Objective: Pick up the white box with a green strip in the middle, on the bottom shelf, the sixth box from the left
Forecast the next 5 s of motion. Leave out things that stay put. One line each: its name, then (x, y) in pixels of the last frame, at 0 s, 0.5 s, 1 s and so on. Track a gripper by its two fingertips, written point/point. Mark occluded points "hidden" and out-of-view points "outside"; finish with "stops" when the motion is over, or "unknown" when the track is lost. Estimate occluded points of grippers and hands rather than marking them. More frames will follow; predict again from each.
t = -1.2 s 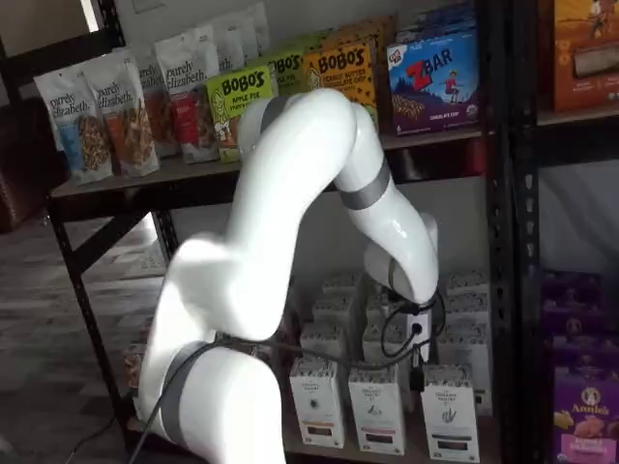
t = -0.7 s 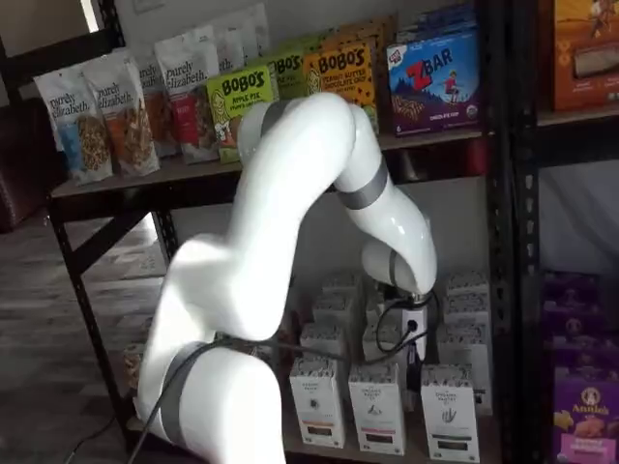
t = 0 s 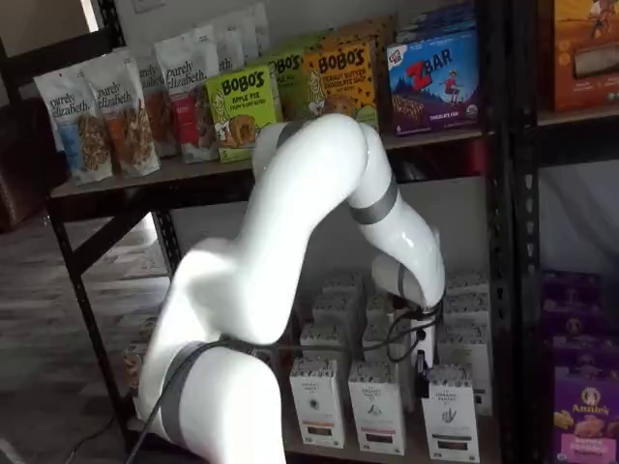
white box with green strip: (450, 413) (450, 413) (450, 413) (450, 413) (450, 413) (450, 413) (448, 413) (441, 413) (433, 413) (421, 409) (401, 401)
gripper: (421, 393)/(423, 362) (425, 396)/(426, 365) (427, 388)/(429, 357) (429, 390)/(431, 360) (434, 400)/(435, 370) (435, 403)/(436, 376) (436, 401)/(437, 378) (435, 399)/(435, 380) (423, 402)/(424, 381) (411, 397)/(412, 375) (384, 385)/(387, 363)

